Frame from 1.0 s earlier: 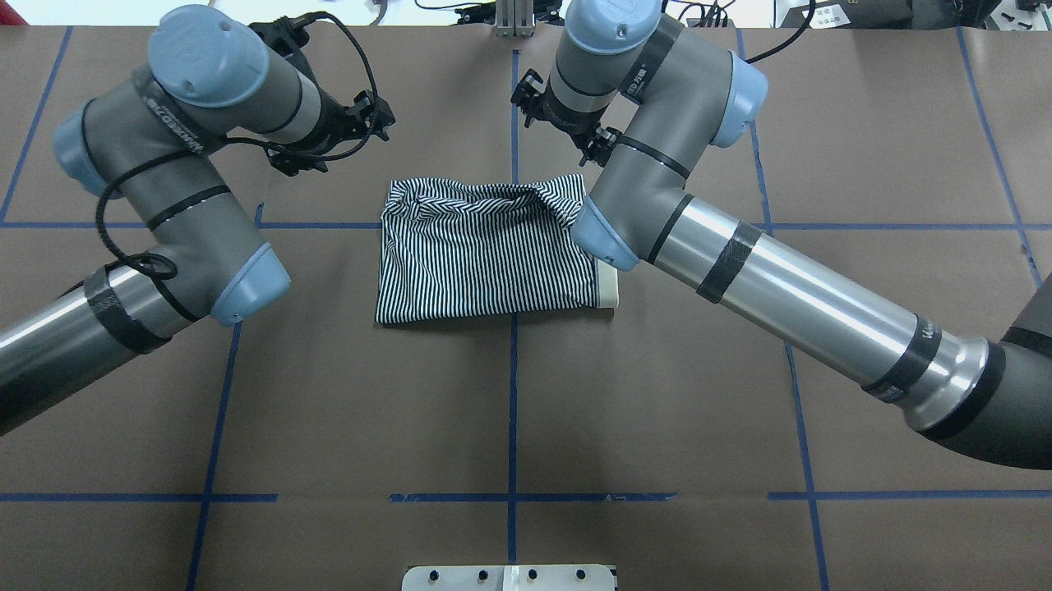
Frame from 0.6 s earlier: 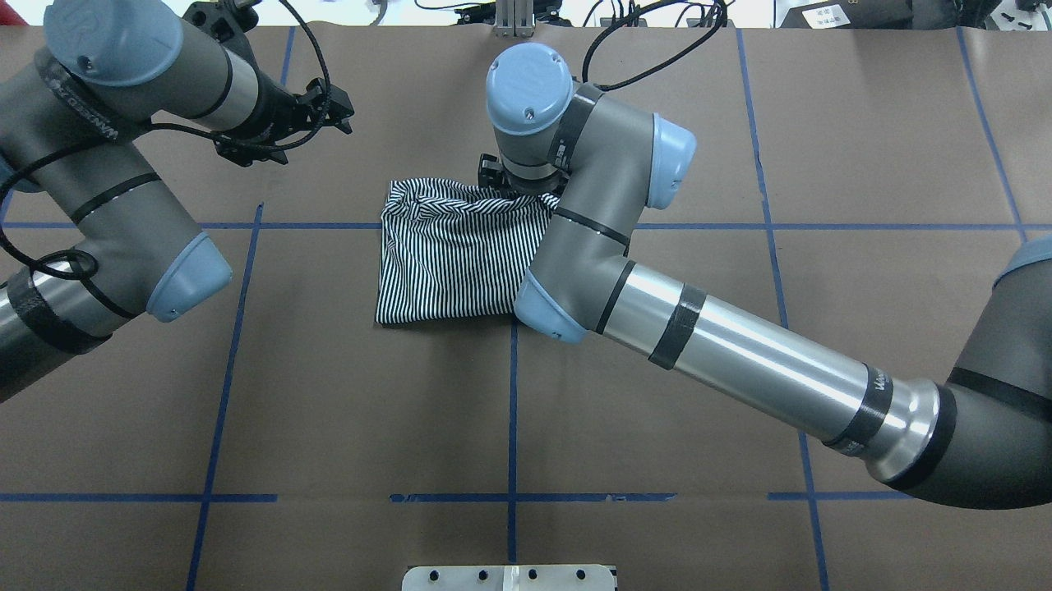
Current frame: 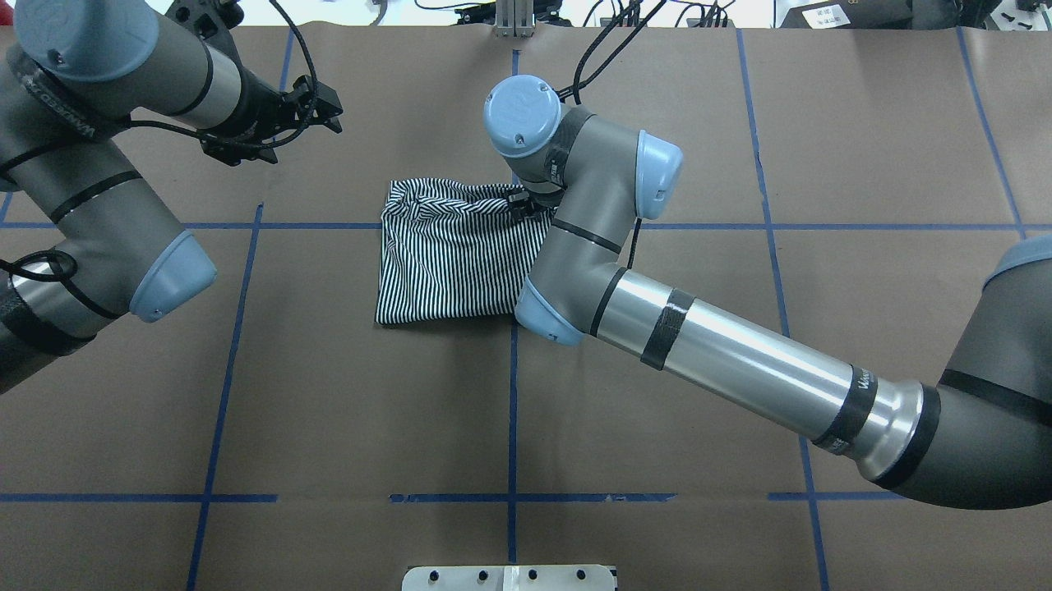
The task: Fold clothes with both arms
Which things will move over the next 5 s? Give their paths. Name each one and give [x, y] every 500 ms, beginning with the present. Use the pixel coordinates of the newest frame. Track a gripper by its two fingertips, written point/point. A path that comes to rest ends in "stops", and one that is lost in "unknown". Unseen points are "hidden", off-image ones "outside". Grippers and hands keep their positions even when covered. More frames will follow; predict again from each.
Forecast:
robot's left gripper: [276, 155]/[335, 127] [270, 159]/[329, 131] [260, 161]/[319, 136] [190, 152]/[254, 137] [43, 119]/[112, 118] outside outside outside outside outside outside
robot's right gripper: [543, 213]/[596, 194] [603, 162]/[653, 137] [653, 119]/[705, 93] [773, 98]/[831, 76] [936, 108]/[995, 87] outside outside outside outside outside outside

